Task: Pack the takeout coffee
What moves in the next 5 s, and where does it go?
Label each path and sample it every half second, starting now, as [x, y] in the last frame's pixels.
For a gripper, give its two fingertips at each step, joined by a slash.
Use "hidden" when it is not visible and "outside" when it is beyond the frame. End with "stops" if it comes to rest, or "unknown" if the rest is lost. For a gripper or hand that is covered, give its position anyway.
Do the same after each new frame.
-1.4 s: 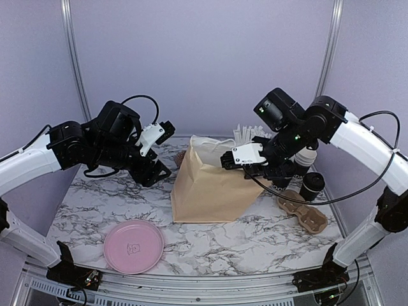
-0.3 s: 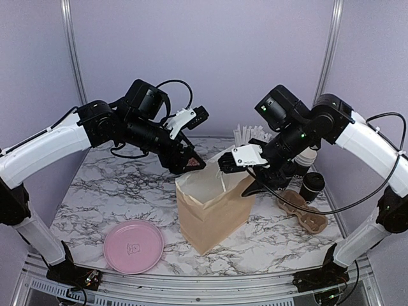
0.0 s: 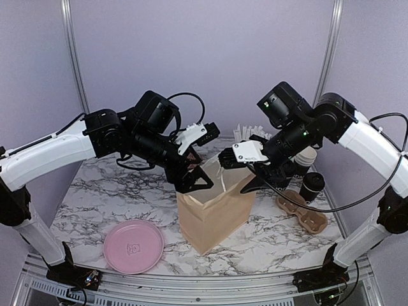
cardboard cup carrier: [302, 211] [302, 211] [302, 211] [302, 211] [302, 211] [302, 211] [302, 211] [302, 211] [302, 211] [301, 209] [295, 190]
robot's left gripper: [199, 162]/[211, 185] [207, 158]/[224, 180] [208, 149]/[226, 165] [212, 153]/[217, 157] [215, 160]/[216, 160] [207, 162]/[207, 162] [207, 162]/[207, 162] [210, 165]/[210, 166] [208, 165]/[208, 166] stops
robot's right gripper: [242, 192]/[233, 168] [241, 191]/[233, 166] [241, 190]/[233, 165] [242, 189]/[234, 164] [254, 163]/[247, 136] [292, 167]/[296, 153] [305, 207]/[310, 200] [301, 209]/[306, 202] [300, 211]/[305, 204] [299, 212]/[303, 207] [294, 191]/[297, 186]

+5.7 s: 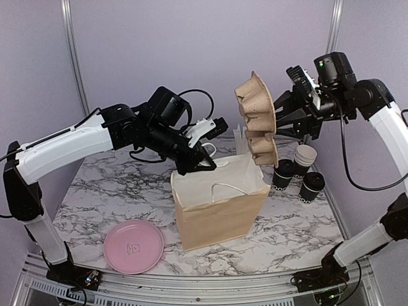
brown paper bag: [218, 201] [226, 212] [227, 219] [225, 222] [224, 220] [225, 215] [226, 211] [227, 211] [228, 209] [232, 210] [237, 214]
cardboard cup carrier: [259, 120] [227, 163] [223, 178] [220, 193] [219, 193] [220, 184] [223, 176] [225, 175] [225, 179] [229, 188] [234, 194]
robot's left gripper: [214, 168]/[214, 168] [223, 174]/[223, 175] [224, 180]/[224, 180] [217, 173]/[223, 184] [209, 156]/[219, 170] [189, 129]/[203, 144] [175, 129]/[191, 143] [171, 131]/[187, 146] [173, 133]/[186, 148] [165, 133]/[178, 149] [164, 137]/[177, 154]
robot's right gripper: [266, 130]/[260, 119] [234, 173]/[228, 162] [230, 185]/[224, 175] [226, 195]/[221, 185] [225, 198]/[220, 189] [223, 189]/[221, 179] [227, 183]/[225, 173] [228, 177]/[228, 167] [229, 180]/[229, 171] [234, 195]/[232, 186] [240, 194]/[237, 185]

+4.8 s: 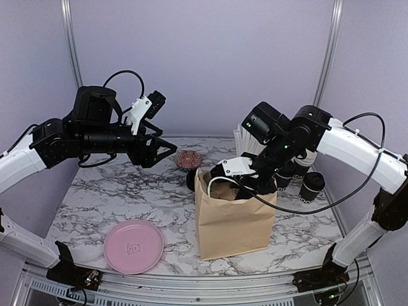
brown paper bag: [235, 214] [240, 214] [244, 212] [246, 209] [248, 206] [249, 204] [251, 206] [255, 210] [258, 213] [255, 212] [253, 210]
cardboard cup carrier: [232, 196] [235, 186] [239, 181] [244, 183] [249, 186] [251, 186] [251, 188] [253, 197] [254, 206] [251, 206] [247, 204]
robot's left gripper: [162, 133]/[176, 149] [170, 149]/[181, 166] [212, 164]/[221, 191] [230, 164]/[243, 185] [243, 171]/[248, 181] [250, 181]/[250, 181] [236, 170]/[236, 170] [231, 169]/[238, 184] [160, 123]/[175, 144] [152, 134]/[170, 155] [151, 137]/[171, 158]
robot's right gripper: [238, 199]/[235, 190] [242, 180]/[239, 170] [247, 180]/[244, 170] [250, 177]/[247, 168] [252, 176]/[250, 167] [253, 177]/[251, 168] [257, 182]/[256, 173] [258, 192]/[256, 183] [261, 210]/[258, 201] [256, 208]/[253, 199] [252, 208]/[250, 198]

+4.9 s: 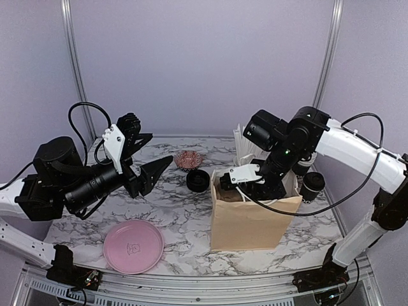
brown paper bag: [252, 210] [253, 210] [253, 208] [254, 207] [254, 207] [254, 208] [258, 220] [262, 232] [266, 246] [258, 245] [229, 192]
cardboard cup carrier: [247, 204] hidden hidden hidden hidden hidden hidden hidden [252, 242] hidden hidden
robot's left gripper: [151, 136]/[171, 157] [149, 140]/[171, 163] [199, 127]/[219, 150] [230, 134]/[246, 152] [230, 145]/[242, 163] [226, 150]/[238, 173] [247, 168]/[252, 179] [248, 177]/[248, 177] [265, 241]/[265, 242] [265, 243]/[265, 243] [223, 145]/[225, 148]
robot's right gripper: [252, 205]/[249, 195] [255, 215]/[250, 194] [258, 184]/[251, 157] [282, 166]/[278, 135] [287, 161]/[283, 134] [276, 143]/[279, 120] [271, 143]/[276, 122] [270, 138]/[276, 119] [281, 134]/[291, 120] [278, 141]/[286, 128] [280, 135]/[287, 122]

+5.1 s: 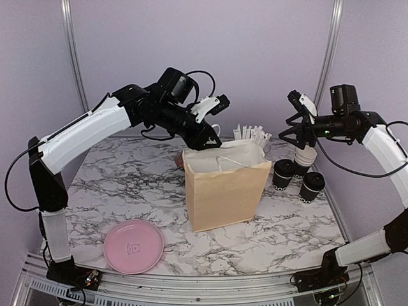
brown paper bag: [225, 185] [219, 187] [219, 187] [219, 181] [217, 176] [215, 187] stops
robot's left gripper: [216, 141]/[221, 147] [206, 154]/[217, 165] [195, 136]/[208, 148] [213, 133]/[213, 133] [214, 111]/[218, 113] [178, 116]/[198, 127] [159, 136]/[177, 148] [163, 141]/[181, 155] [167, 144]/[184, 159] stops
robot's right gripper: [280, 136]/[287, 123] [270, 158]/[265, 135] [232, 176]/[227, 162] [222, 154]/[222, 154] [225, 136]/[224, 133] [243, 148]/[238, 125] [287, 133]/[294, 124] [309, 168]/[321, 156] [312, 181]/[323, 171] [309, 182]/[320, 172] [310, 185]/[320, 176]

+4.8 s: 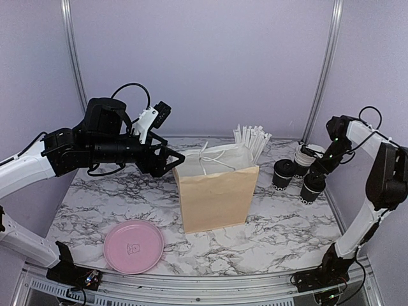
brown paper bag: [215, 187] [215, 187] [215, 187] [215, 187] [215, 187] [216, 188] [216, 189] [218, 191] [225, 199] [231, 218] [229, 219]
cardboard cup carrier: hidden hidden hidden hidden hidden hidden hidden hidden [219, 207] [224, 213] [225, 214]
black lidded coffee cup: [312, 189] [312, 189] [312, 175] [297, 143] [276, 132] [260, 140] [245, 151] [232, 166] [235, 196] [244, 219] [238, 217]
robot's left gripper: [167, 144]/[184, 160] [167, 144]/[184, 159] [165, 122]/[184, 142] [185, 131]/[201, 150] [194, 134]/[208, 149] [195, 148]/[200, 152] [198, 149]/[199, 149] [202, 152]/[202, 152] [206, 149]/[213, 161] [188, 117]/[200, 134] [186, 144]/[200, 156]
robot's right gripper: [310, 182]/[320, 174] [311, 185]/[320, 177] [313, 175]/[322, 167] [307, 146]/[314, 136] [289, 133]/[293, 120] [279, 133]/[280, 118] [265, 134]/[263, 115] [244, 171]/[239, 149] [246, 200]/[238, 177] [258, 222]/[248, 198] [260, 227]/[250, 203]

